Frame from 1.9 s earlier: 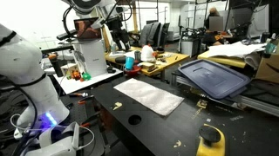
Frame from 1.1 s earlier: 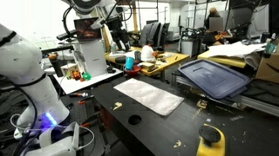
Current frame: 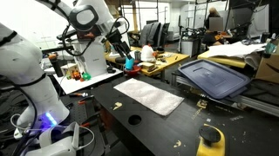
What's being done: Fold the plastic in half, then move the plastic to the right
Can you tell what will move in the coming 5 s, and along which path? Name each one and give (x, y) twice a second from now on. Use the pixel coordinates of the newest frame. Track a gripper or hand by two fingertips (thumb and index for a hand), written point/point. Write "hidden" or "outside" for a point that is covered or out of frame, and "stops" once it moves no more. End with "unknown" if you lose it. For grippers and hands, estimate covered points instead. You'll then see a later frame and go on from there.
human hand: (212, 12)/(210, 10) (212, 12)/(210, 10) (212, 12)/(210, 10) (211, 11)/(209, 9) (211, 15)/(209, 14) outside (225, 15)/(223, 13) (262, 36)/(266, 34) (260, 38)/(264, 36) (259, 40)/(263, 39) (257, 42)/(261, 42)
gripper: (131, 58)/(124, 57) (141, 55)/(133, 55) (150, 55)/(141, 58) (151, 56)/(141, 58) (154, 42)/(144, 47) (152, 13)/(143, 22) (152, 15)/(143, 24) (152, 15)/(143, 24) (155, 17)/(145, 26) (163, 24)/(153, 29) (162, 39)/(153, 38)

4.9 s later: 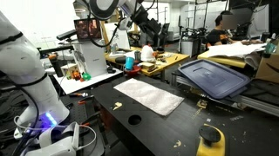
human hand: (257, 42)/(261, 42) (257, 42)/(261, 42) (258, 42)/(262, 42) (260, 42)/(264, 42) (253, 43)/(257, 43) (247, 43)/(250, 44) (247, 43)/(250, 44) (248, 42)/(251, 42) (259, 28)/(262, 25) outside outside
gripper: (162, 37)/(153, 37) (158, 47)/(151, 43) (158, 55)/(150, 50) (158, 55)/(150, 51) (156, 58)/(149, 54) (150, 79)/(145, 72) (154, 91)/(147, 83) (156, 102)/(147, 94) (166, 101)/(154, 95) (169, 108)/(156, 102) (170, 112)/(158, 105)

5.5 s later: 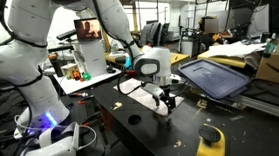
pale pink bubble wrap sheet: (148, 96) (150, 96) (152, 96) (153, 96) (153, 93) (145, 87) (136, 82) (127, 83) (116, 82) (113, 82) (107, 83)
human hand: outside outside outside (230, 19)/(229, 17) (253, 41)/(256, 41) (254, 42)/(258, 42) (255, 42)/(259, 42) (255, 42)/(259, 42) (256, 42)/(260, 42) (256, 42)/(259, 42) (255, 40)/(259, 39)
gripper: (170, 113)/(158, 106) (170, 115)/(159, 108) (168, 114)/(162, 111) (167, 112)/(166, 112) (171, 104)/(170, 103) (165, 78)/(164, 78) (151, 65)/(151, 65) (140, 60)/(139, 60) (122, 60)/(122, 60) (111, 71)/(110, 71) (97, 87)/(97, 87)

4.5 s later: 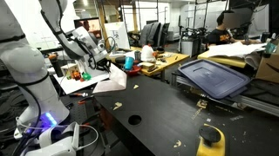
pale pink bubble wrap sheet: (113, 82) (107, 84) stops
human hand: (255, 42)/(259, 42) (255, 40)/(259, 39) (255, 38)/(259, 36) (256, 36)/(259, 33) (259, 35)/(263, 33) (260, 34)/(264, 33) (260, 34)/(264, 33) (260, 34)/(265, 33) (259, 35)/(263, 33) (257, 34)/(260, 32) outside
gripper: (110, 72)/(109, 72) (97, 88)/(95, 88) (93, 89)/(86, 90) (92, 82)/(80, 82) (101, 70)/(90, 71) (105, 67)/(94, 69) (111, 75)/(101, 78) (111, 81)/(106, 82) (111, 76)/(111, 76) (111, 79)/(111, 79) (113, 82)/(113, 82)

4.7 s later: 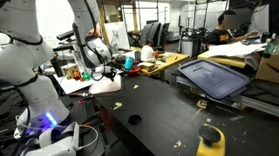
pale pink bubble wrap sheet: (106, 84) (107, 84) (108, 85) (115, 88) (128, 95) (138, 103) (144, 109) (150, 109) (155, 105) (157, 101) (158, 98)
human hand: (255, 34)/(259, 32) outside outside outside outside (234, 13)/(230, 10) (234, 13)/(230, 11) outside (233, 14)/(229, 11) (232, 13)/(229, 10) (232, 12)/(228, 10)
gripper: (113, 80)/(113, 80) (112, 84)/(112, 84) (113, 87)/(113, 87) (121, 91)/(120, 91) (134, 98)/(134, 98) (145, 107)/(145, 107) (148, 115)/(148, 115) (149, 115)/(149, 115) (153, 111)/(153, 111) (155, 103)/(155, 103) (158, 94)/(158, 94)

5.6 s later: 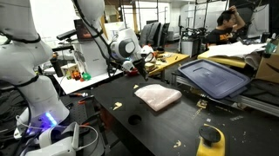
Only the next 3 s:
gripper: (147, 80)/(147, 80) (139, 68)/(139, 68) (137, 59)/(137, 59) (136, 51)/(136, 51) (134, 50)/(134, 50) (129, 48)/(129, 48) (121, 52)/(118, 51)

